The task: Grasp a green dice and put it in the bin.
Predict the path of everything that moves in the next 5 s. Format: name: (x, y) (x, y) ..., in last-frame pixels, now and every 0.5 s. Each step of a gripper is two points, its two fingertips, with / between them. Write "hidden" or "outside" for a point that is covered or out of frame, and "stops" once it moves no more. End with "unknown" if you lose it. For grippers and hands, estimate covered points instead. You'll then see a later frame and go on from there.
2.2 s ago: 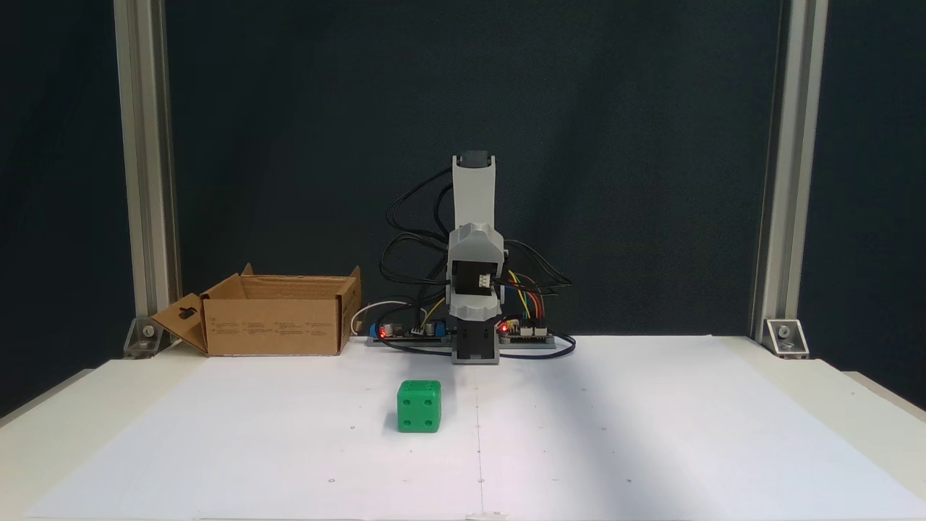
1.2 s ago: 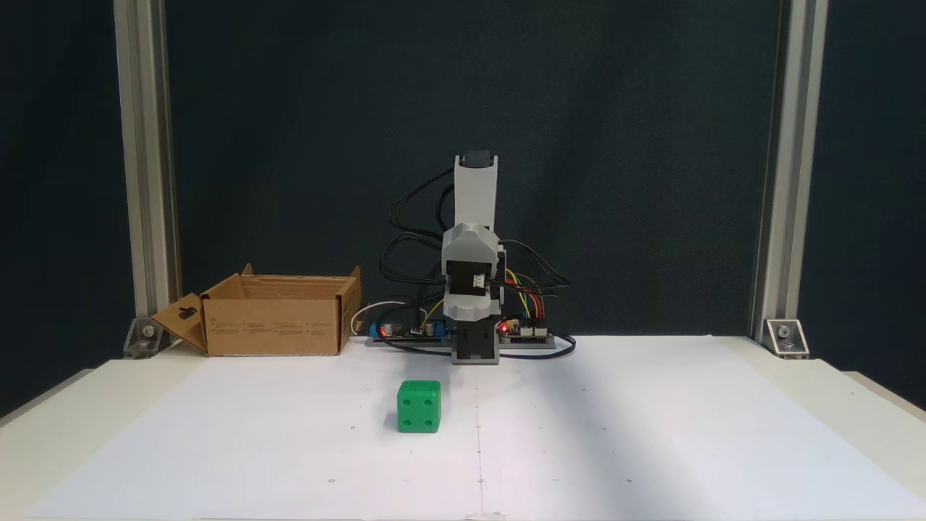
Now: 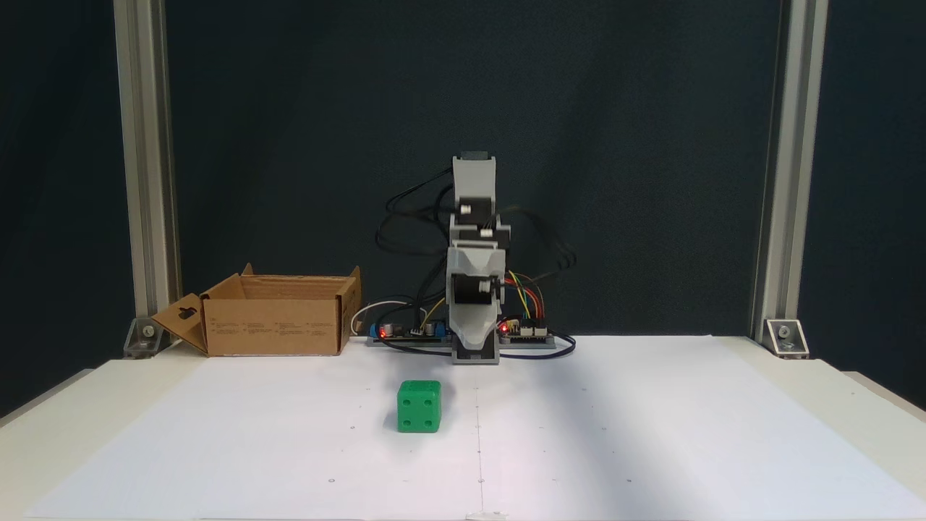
robot gripper: (476, 271)/(473, 346) (472, 243)/(472, 296) (469, 270)/(470, 287) (440, 293)/(453, 290) (415, 298)/(434, 293) (415, 309)/(428, 301) (419, 327)/(428, 315) (418, 350)/(428, 334) (407, 352)/(424, 337) (404, 387)/(421, 369) (401, 421)/(417, 402)

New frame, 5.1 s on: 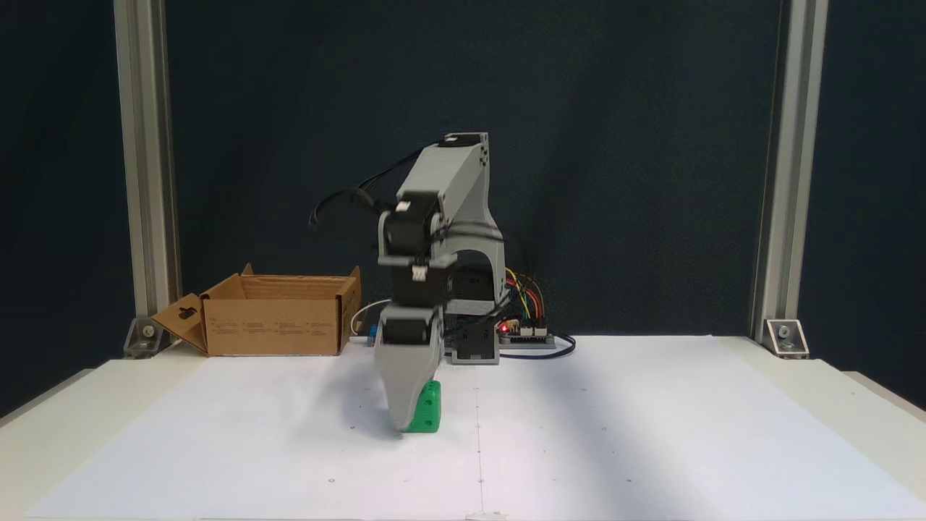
green dice: (420, 407) (420, 406) (420, 405) (420, 319) (409, 247) (353, 235) (324, 243) (294, 252) (271, 261) (272, 271) hidden
robot gripper: (401, 428)/(417, 408) (409, 430)/(420, 410) (417, 431)/(424, 411) (416, 340)/(426, 331) (400, 262)/(416, 263) (332, 245)/(368, 253) (302, 251)/(340, 260) (272, 258)/(312, 267) (248, 264)/(290, 273) (249, 270)/(294, 277) (231, 253)/(286, 271)

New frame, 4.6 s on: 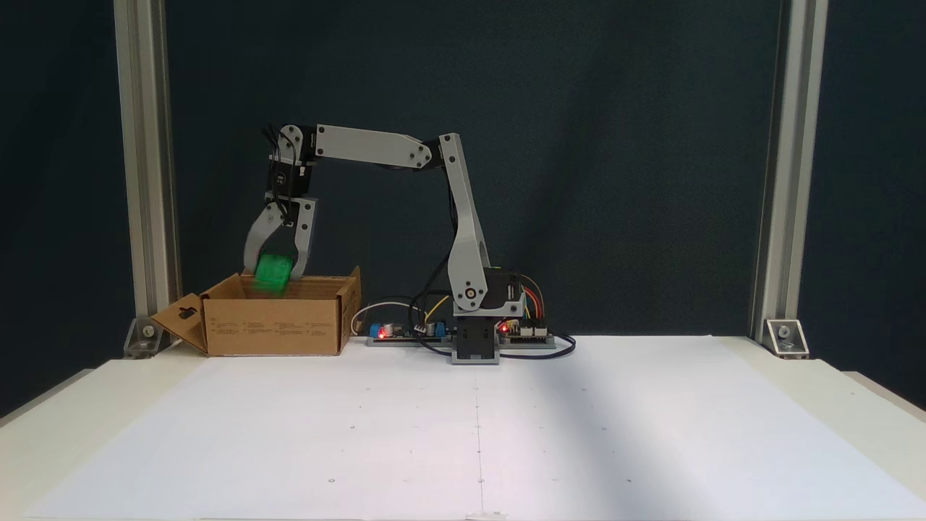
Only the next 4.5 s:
robot gripper: (249, 271)/(295, 278) (227, 249)/(284, 269) (226, 231)/(289, 266) (333, 227)/(373, 274) (474, 249)/(478, 301) (482, 276)/(483, 342) (480, 324)/(483, 389) (475, 276)/(475, 356) stops

